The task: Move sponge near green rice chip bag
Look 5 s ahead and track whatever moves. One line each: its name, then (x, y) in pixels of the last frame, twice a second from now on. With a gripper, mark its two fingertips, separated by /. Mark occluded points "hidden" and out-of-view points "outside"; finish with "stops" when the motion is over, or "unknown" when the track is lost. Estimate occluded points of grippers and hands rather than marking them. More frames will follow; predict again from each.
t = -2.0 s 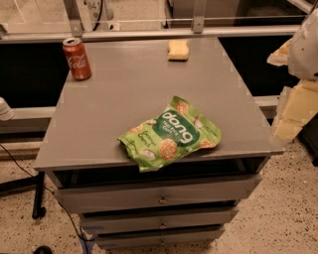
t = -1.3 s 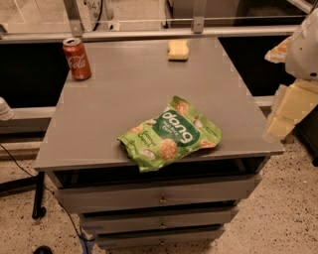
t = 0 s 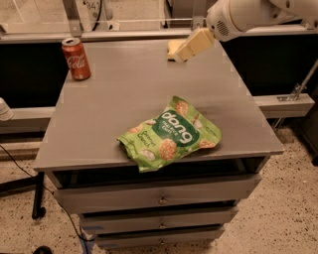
robot gripper with yellow fingers: (206, 21)/(176, 59) (204, 28)/(177, 60) (202, 34)/(177, 61) (187, 43)/(172, 63) (181, 44)/(165, 65) (176, 46)/(161, 67) (172, 46)/(160, 64) (171, 50)/(167, 58) (173, 47)/(170, 54) (176, 46)/(174, 54) (181, 51)/(179, 62)

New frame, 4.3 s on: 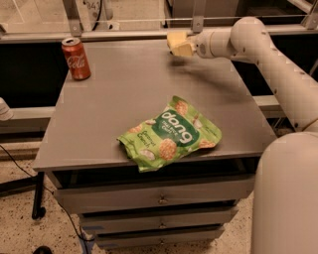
yellow sponge: (177, 43) (179, 50) (180, 57) (182, 62) (184, 63) (193, 66) (216, 69) (225, 84) (229, 94) (229, 100) (227, 101)
robot gripper with yellow fingers: (174, 45)/(172, 52) (179, 49)/(177, 59) (184, 54)/(182, 66) (188, 57)/(187, 72) (190, 59)/(189, 73) (199, 60)/(199, 76) (222, 63)/(223, 79) (232, 78)/(235, 93) (236, 88)/(240, 102) (236, 91)/(242, 108) (236, 88)/(244, 110)

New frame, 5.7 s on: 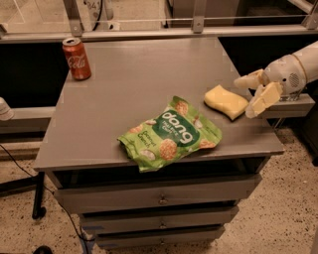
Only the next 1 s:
robot gripper with yellow fingers: (236, 83)/(248, 114) (256, 66)/(265, 104) (277, 50)/(283, 94)

